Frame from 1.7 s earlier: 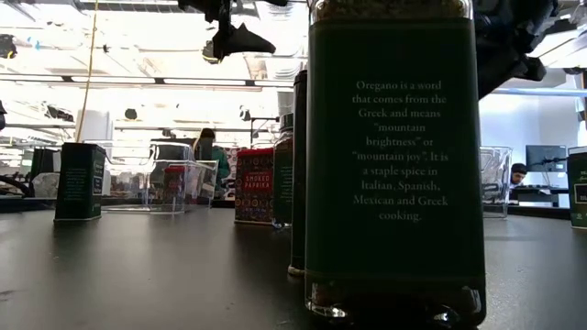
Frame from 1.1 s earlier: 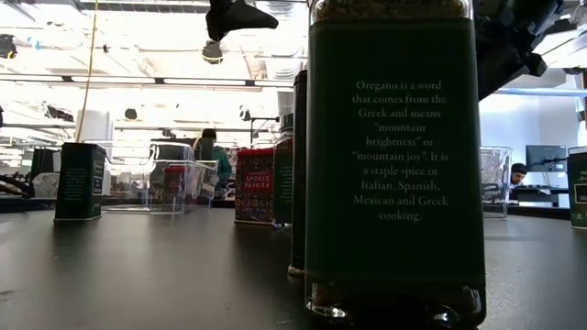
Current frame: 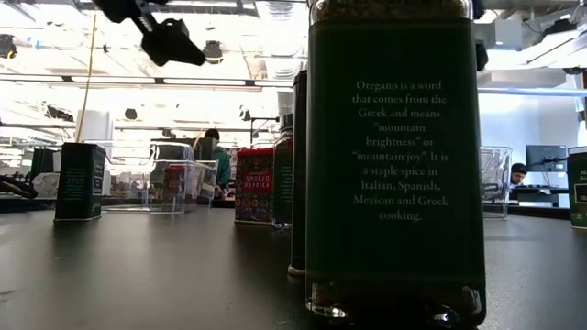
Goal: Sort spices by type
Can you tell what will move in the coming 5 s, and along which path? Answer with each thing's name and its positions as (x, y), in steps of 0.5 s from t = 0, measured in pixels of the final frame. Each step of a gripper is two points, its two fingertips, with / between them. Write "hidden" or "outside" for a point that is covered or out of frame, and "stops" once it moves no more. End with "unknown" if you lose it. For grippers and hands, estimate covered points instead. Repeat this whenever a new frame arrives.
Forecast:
green spice tin: (584, 190) (584, 190) (584, 190) (584, 190) (584, 190) (560, 154) (521, 101) hidden hidden hidden hidden
robot's left gripper: (196, 53)/outside (166, 23)/outside (161, 32)/outside (163, 33)/outside (163, 33)/outside (158, 35)/outside (154, 4)/outside (164, 25)/outside (185, 55)/(176, 32) (187, 68)/(182, 44) (186, 70)/(184, 44)
robot's right gripper: (376, 66)/(400, 97) (494, 132)/(523, 129) (578, 147)/outside outside outside (584, 182)/outside (421, 61)/(434, 71) (323, 61)/(329, 68) (307, 137)/(307, 138) (308, 180)/(308, 180) (299, 180)/(298, 179)

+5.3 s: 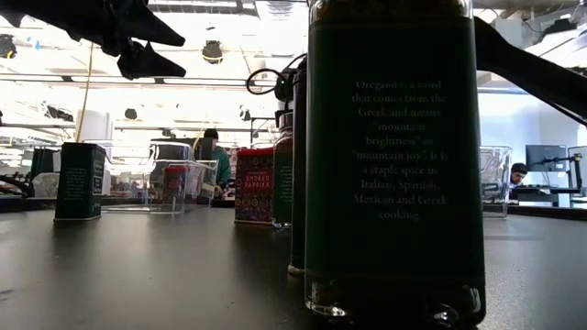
robot's right gripper: (299, 180)/(298, 179) (298, 180)/(299, 179) (312, 182)/(313, 182) (321, 183)/(322, 183) (323, 185)/(323, 186) (322, 185)/(322, 185) (321, 184)/(320, 184) (317, 177)/(317, 178) (321, 138)/(328, 142) (319, 75)/(332, 82) (408, 55)/(432, 67)

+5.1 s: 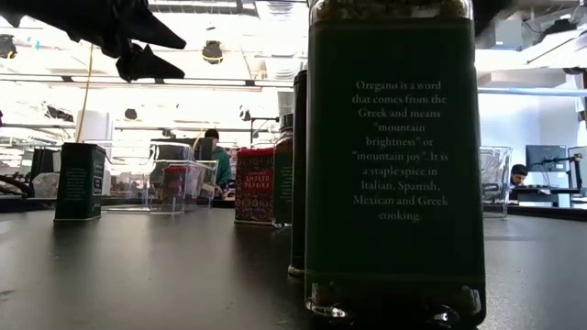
red smoked paprika tin: (256, 186) (256, 186) (256, 186) (256, 186) (254, 186) (253, 185) (251, 179) (230, 80) (173, 110) (168, 143) (162, 177)
robot's left gripper: (185, 73)/(185, 46) (199, 80)/(203, 49) (238, 78)/(239, 46) (284, 101)/(261, 85) (285, 164)/(251, 156) (279, 168)/(260, 167) (273, 157)/(267, 152) (232, 69)/(227, 58) (181, 102)/(174, 101) (173, 145)/(165, 145) (174, 166)/(167, 166)
robot's right gripper: (444, 61)/(471, 72) (485, 68)/(509, 83) (507, 74)/(523, 89) (509, 74)/(523, 90) (508, 64)/(518, 84) (511, 65)/(515, 82) (529, 84)/(526, 97) (514, 128)/(510, 150) (435, 119)/(444, 141) (417, 114)/(427, 136) (417, 114)/(428, 137)

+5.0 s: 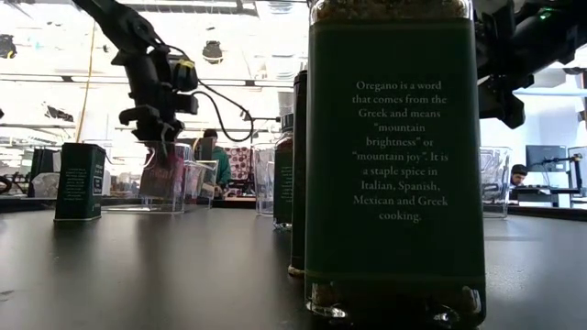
robot's left gripper: (174, 166)/(167, 166) (175, 167)/(167, 167) (176, 174)/(168, 174) (172, 176)/(163, 176) (172, 177)/(163, 176) (173, 176)/(164, 175) (174, 176)/(164, 175) (174, 176)/(164, 175) (175, 176)/(163, 175) (177, 170)/(166, 169) (187, 139)/(183, 136)

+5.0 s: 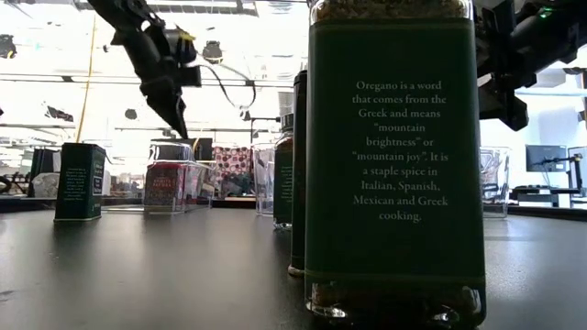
robot's left gripper: (187, 139)/(183, 136) (207, 82)/(212, 63) (210, 58)/(218, 31) (192, 81)/(204, 46) (183, 84)/(176, 66) (162, 117)/(135, 98) (161, 47)/(123, 9) (145, 62)/(104, 24) (145, 61)/(104, 23) (159, 79)/(135, 54) (167, 59)/(148, 35)
robot's right gripper: (418, 114)/(429, 138) (415, 118)/(426, 140) (419, 121)/(428, 142) (418, 118)/(429, 146) (410, 112)/(424, 146) outside/(348, 28) (306, 67)/(279, 69) (328, 165)/(278, 155) (325, 203)/(293, 198) (346, 92)/(330, 100) (416, 85)/(410, 86)

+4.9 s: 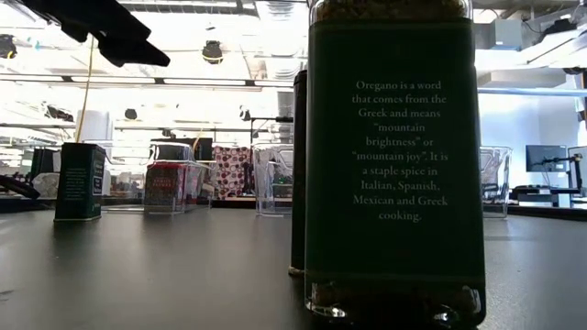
robot's right gripper: (404, 67)/(398, 71) (434, 147)/(423, 146) (446, 187)/(433, 185) (448, 202)/(434, 199) (449, 202)/(438, 200) (450, 203)/(442, 200) (439, 202)/(434, 199) stops

